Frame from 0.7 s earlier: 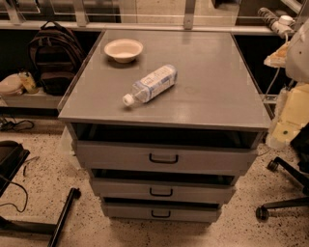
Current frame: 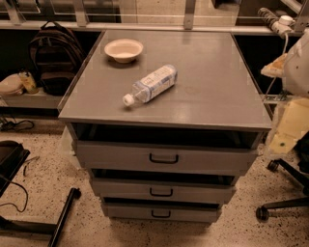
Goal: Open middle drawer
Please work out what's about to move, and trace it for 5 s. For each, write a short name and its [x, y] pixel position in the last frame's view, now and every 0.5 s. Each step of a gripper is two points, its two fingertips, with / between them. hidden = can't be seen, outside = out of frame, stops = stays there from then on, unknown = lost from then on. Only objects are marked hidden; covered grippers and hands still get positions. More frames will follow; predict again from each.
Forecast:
robot gripper: [262, 72]/[273, 156] [250, 104]/[261, 187] [239, 136]/[249, 219] [232, 153]/[241, 232] [229, 159]/[240, 237] [220, 176]/[231, 245] [215, 187]/[223, 245] [213, 193]/[218, 245] [211, 191]/[216, 245] [209, 186]/[212, 243] [208, 183]/[209, 237]

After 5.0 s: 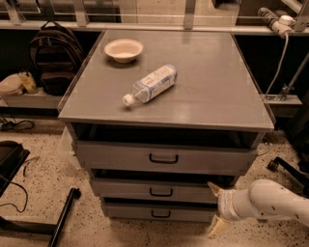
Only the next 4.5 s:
gray drawer with black handle: [162, 187] [162, 187] [162, 187] [162, 187] [162, 187] [162, 187] [162, 190] [162, 193] [161, 199] [161, 204]
robot gripper: [208, 183]/[209, 237] [206, 181]/[206, 233] [203, 178]/[202, 229] [200, 177]/[199, 226] [199, 177]/[199, 227] [199, 178]/[199, 230] [201, 183]/[203, 236] [204, 190]/[208, 244] [208, 202]/[216, 245] [212, 219]/[224, 245]

